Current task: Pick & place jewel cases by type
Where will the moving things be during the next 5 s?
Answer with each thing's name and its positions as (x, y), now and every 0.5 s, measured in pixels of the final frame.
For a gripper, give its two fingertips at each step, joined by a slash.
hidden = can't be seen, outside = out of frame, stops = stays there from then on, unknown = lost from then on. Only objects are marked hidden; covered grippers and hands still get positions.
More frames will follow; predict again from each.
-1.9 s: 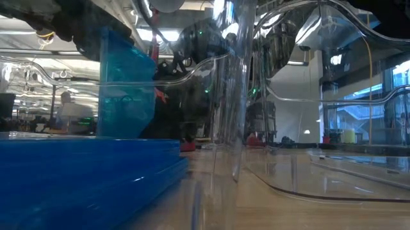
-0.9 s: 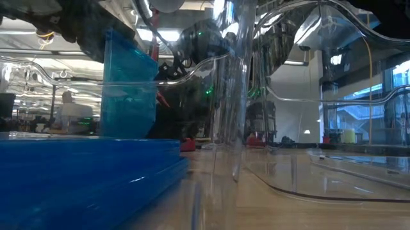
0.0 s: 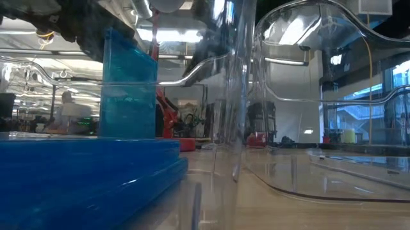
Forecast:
translucent blue case: (131, 99) (129, 98) (128, 98) (126, 97) (123, 96) (121, 95) (119, 95) (118, 95) (116, 95) (114, 95) (113, 95)
robot's left gripper: (135, 47)/(132, 39) (134, 46)/(130, 37) (133, 45)/(128, 35) (132, 44)/(126, 34) (129, 41)/(123, 31) (128, 40)/(121, 29) (127, 40)/(119, 29) (127, 40)/(119, 29) (128, 30)/(119, 18) (137, 20)/(133, 11) (142, 3)/outside
robot's right gripper: (186, 82)/(184, 77) (180, 56)/(176, 50) (170, 14)/(163, 14) (153, 43)/(146, 42) (164, 50)/(158, 52) (166, 55)/(158, 58) (162, 68)/(152, 72) (154, 61)/(143, 65) (149, 64)/(147, 65) (149, 69)/(147, 70) (147, 70)/(145, 72)

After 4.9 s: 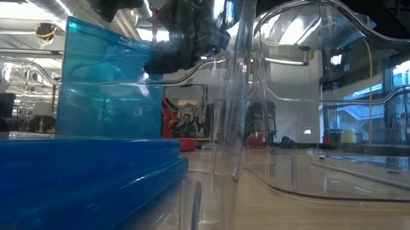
translucent blue case: (113, 95) (113, 95) (113, 95) (113, 95) (114, 95) (114, 95) (114, 95) (115, 95) (108, 81) (129, 29) (141, 1)
robot's left gripper: (142, 3)/outside (141, 6)/outside (143, 12)/outside (134, 37)/(136, 18) (112, 45)/(117, 32) (102, 45)/(111, 33) (108, 43)/(111, 38) (109, 42)/(111, 39) (100, 42)/(101, 41) outside outside
robot's right gripper: (147, 70)/(145, 71) (147, 71)/(145, 72) (148, 74)/(145, 75) (148, 74)/(145, 75) (148, 73)/(145, 75) (148, 73)/(145, 75) (148, 73)/(145, 74) (150, 74)/(146, 75) (201, 11)/(192, 19) outside (259, 18)/(251, 28)

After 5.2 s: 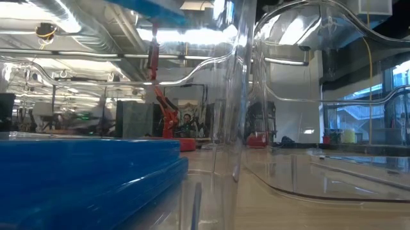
translucent blue case: (138, 0) (116, 15) (95, 30) (74, 45) (70, 59) (80, 59) (83, 65) (95, 95) (99, 127) stops
robot's left gripper: outside outside outside outside outside outside outside outside outside (152, 27)/(161, 19) (188, 65)/(194, 58)
robot's right gripper: (250, 10)/(243, 20) (236, 3)/(230, 14) outside/(228, 6) outside/(227, 5) outside/(227, 5) outside/(227, 5) outside/(227, 5) outside/(227, 5) outside/(235, 9) (247, 19)/(239, 32) (240, 64)/(236, 72)

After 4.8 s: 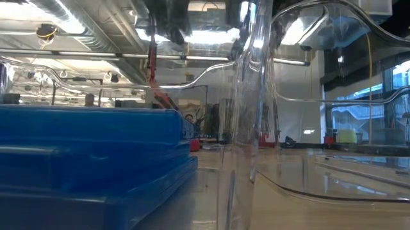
robot's left gripper: (183, 44)/(190, 36) (198, 94)/(201, 89) (226, 121)/(227, 120) (233, 122)/(233, 123) (227, 134)/(226, 140) (227, 143)/(226, 150) (230, 145)/(230, 153) (230, 145)/(231, 153) stops
robot's right gripper: (246, 52)/(240, 61) (245, 74)/(244, 82) (243, 92)/(244, 99) (244, 100)/(247, 105) (242, 116)/(246, 121) (242, 130)/(247, 136) (248, 139)/(253, 143) (251, 145)/(256, 150) (251, 144)/(255, 149) (248, 134)/(252, 142) (251, 136)/(253, 143)

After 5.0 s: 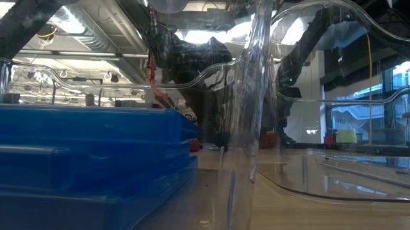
red case: (251, 141) (251, 141) (251, 141) (251, 141) (251, 141) (250, 143) (250, 143) (249, 142) (246, 138) (242, 133) (239, 130)
robot's left gripper: (233, 145)/(234, 152) (232, 146)/(232, 153) (231, 146)/(232, 153) (231, 145)/(230, 153) (233, 143)/(231, 152) (234, 141)/(232, 151) (232, 141)/(230, 151) (229, 143)/(228, 152) (227, 145)/(225, 154) (224, 144)/(223, 153) (223, 143)/(222, 152)
robot's right gripper: (251, 136)/(253, 143) (258, 142)/(263, 149) (281, 144)/(284, 150) (279, 144)/(284, 150) (278, 144)/(283, 150) (277, 142)/(281, 147) (276, 136)/(279, 142) (277, 134)/(280, 140) (278, 131)/(280, 138) (272, 110)/(273, 119) (268, 106)/(268, 114)

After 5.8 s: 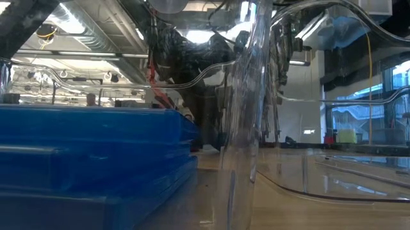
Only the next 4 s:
red case: (234, 124) (233, 123) (232, 121) (228, 121) (208, 120) (194, 119) stops
robot's left gripper: (228, 147)/(227, 153) (228, 148)/(227, 153) (227, 146)/(226, 152) (226, 146)/(226, 152) (211, 144)/(210, 149) (205, 143)/(203, 148) (197, 145)/(196, 149) (202, 145)/(201, 149) (203, 145)/(202, 149)
robot's right gripper: (253, 100)/(253, 107) (242, 97)/(243, 103) (245, 99)/(246, 105) (248, 104)/(249, 109) (252, 106)/(253, 111) (263, 100)/(266, 102) (279, 79)/(283, 80) (279, 90)/(284, 94) (276, 89)/(282, 94)

